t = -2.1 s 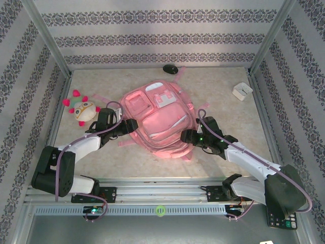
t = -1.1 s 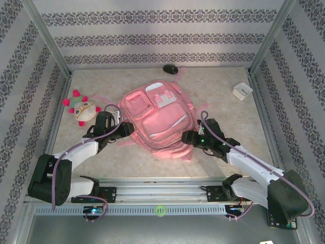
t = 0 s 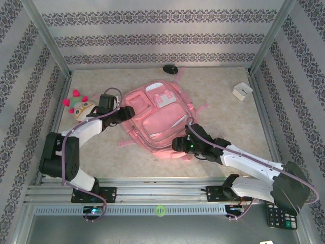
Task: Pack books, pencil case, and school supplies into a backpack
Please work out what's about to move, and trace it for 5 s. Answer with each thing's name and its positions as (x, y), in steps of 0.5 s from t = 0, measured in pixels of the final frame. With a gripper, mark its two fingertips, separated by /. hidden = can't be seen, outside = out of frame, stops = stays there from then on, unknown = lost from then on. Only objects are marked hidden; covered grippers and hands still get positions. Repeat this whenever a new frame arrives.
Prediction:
pink backpack: (159, 118) (157, 116) (152, 117) stops
robot's left gripper: (127, 115)/(134, 112) (131, 123)/(131, 123) (131, 129)/(131, 129) stops
robot's right gripper: (174, 144)/(185, 145) (184, 132)/(192, 135) (164, 129)/(173, 125) (139, 142)/(148, 135) (140, 140)/(145, 136) (140, 139)/(144, 136) (138, 141)/(144, 137) (139, 134)/(147, 130) (137, 138)/(145, 133) (140, 143)/(144, 140) (141, 141)/(145, 139)

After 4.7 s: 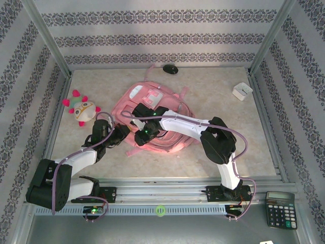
pink backpack: (152, 117) (154, 118) (155, 118) (156, 118) (156, 118) (156, 117) stops
robot's left gripper: (132, 128)/(132, 128) (132, 128)/(132, 128) (133, 129)/(133, 129) (135, 130)/(135, 130) (134, 130)/(134, 130) (133, 128)/(133, 128) (124, 120)/(129, 116) (125, 128)/(130, 124) (126, 109)/(134, 107) (149, 125)/(151, 138) (154, 137)/(151, 149)
robot's right gripper: (140, 143)/(144, 140) (143, 139)/(144, 139) (149, 138)/(149, 138) (150, 139)/(152, 138) (153, 142)/(154, 142) (178, 144)/(178, 144) (176, 149)/(186, 145) (188, 137)/(193, 137) (180, 139)/(186, 139) (183, 141)/(190, 141) (185, 144)/(192, 146)

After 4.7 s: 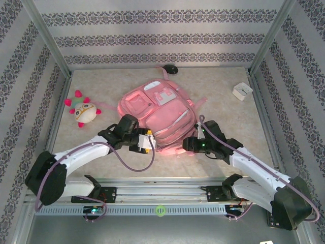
robot's left gripper: (152, 135)/(151, 148) (156, 139)/(153, 148) (158, 139)/(157, 147) (154, 131)/(154, 144) (162, 122)/(161, 137) (164, 129)/(164, 131) (164, 130)/(165, 132) (164, 130)/(165, 131) (164, 129)/(164, 129) (161, 127)/(162, 129) (165, 131)/(167, 144)
robot's right gripper: (183, 144)/(191, 145) (186, 144)/(192, 145) (168, 147)/(176, 147) (166, 146)/(174, 149) (175, 143)/(182, 146) (178, 141)/(185, 144) (183, 138)/(190, 139) (170, 145)/(178, 144) (170, 142)/(172, 141) (178, 139)/(178, 139) (175, 143)/(175, 143)

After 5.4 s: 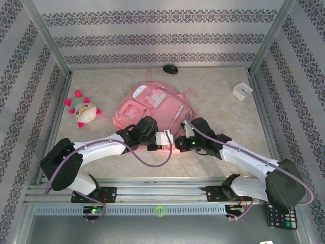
pink backpack: (155, 117) (156, 119) (158, 121) (159, 123) (159, 123) (159, 124) (158, 126) (153, 129) stops
robot's left gripper: (167, 139)/(167, 140) (158, 142)/(158, 142) (137, 132)/(137, 137) (152, 137)/(153, 150) (152, 143)/(152, 145) (147, 134)/(150, 147) (168, 138)/(169, 146) (148, 139)/(148, 145) (166, 135)/(167, 151) (163, 145)/(163, 146) (161, 147)/(161, 147)
robot's right gripper: (175, 144)/(175, 144) (180, 143)/(180, 143) (163, 151)/(163, 151) (157, 152)/(157, 152) (168, 146)/(168, 146) (176, 146)/(176, 146) (176, 146)/(177, 146) (174, 147)/(174, 147) (173, 149)/(173, 149) (178, 141)/(178, 141) (183, 131)/(183, 131)

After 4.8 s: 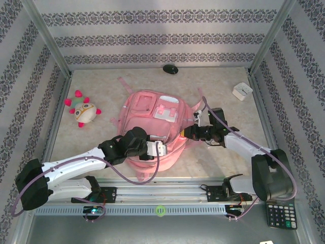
robot's left gripper: (162, 146)/(162, 147) (157, 138)/(159, 151) (151, 137)/(151, 151) (149, 143)/(149, 144) (148, 143)/(148, 144) (149, 142)/(149, 143) (149, 142)/(149, 142) (151, 136)/(151, 136) (155, 129)/(161, 139) (145, 123)/(150, 139) (151, 135)/(151, 135)
robot's right gripper: (183, 133)/(183, 133) (188, 129)/(192, 128) (178, 140)/(181, 134) (173, 140)/(174, 133) (169, 142)/(169, 135) (167, 144)/(167, 140) (168, 142)/(168, 140) (168, 139)/(168, 139) (168, 143)/(168, 143) (175, 140)/(175, 140) (179, 135)/(179, 135)

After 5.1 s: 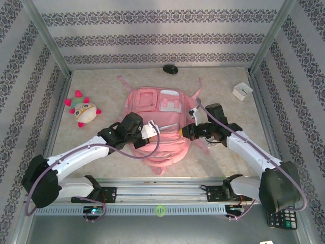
robot's left gripper: (151, 134)/(151, 134) (155, 133)/(155, 133) (156, 132)/(156, 132) (157, 135)/(157, 135) (163, 135)/(165, 137) (151, 126)/(155, 143) (152, 135)/(151, 149) (153, 138)/(153, 138) (160, 134)/(161, 138) (150, 122)/(154, 139) (157, 129)/(157, 133)
robot's right gripper: (180, 132)/(180, 132) (179, 132)/(179, 132) (182, 136)/(182, 136) (171, 142)/(171, 141) (175, 130)/(175, 130) (177, 128)/(177, 128) (177, 130)/(177, 130) (171, 136)/(171, 135) (164, 140)/(164, 140) (171, 139)/(172, 139) (175, 137)/(175, 137)

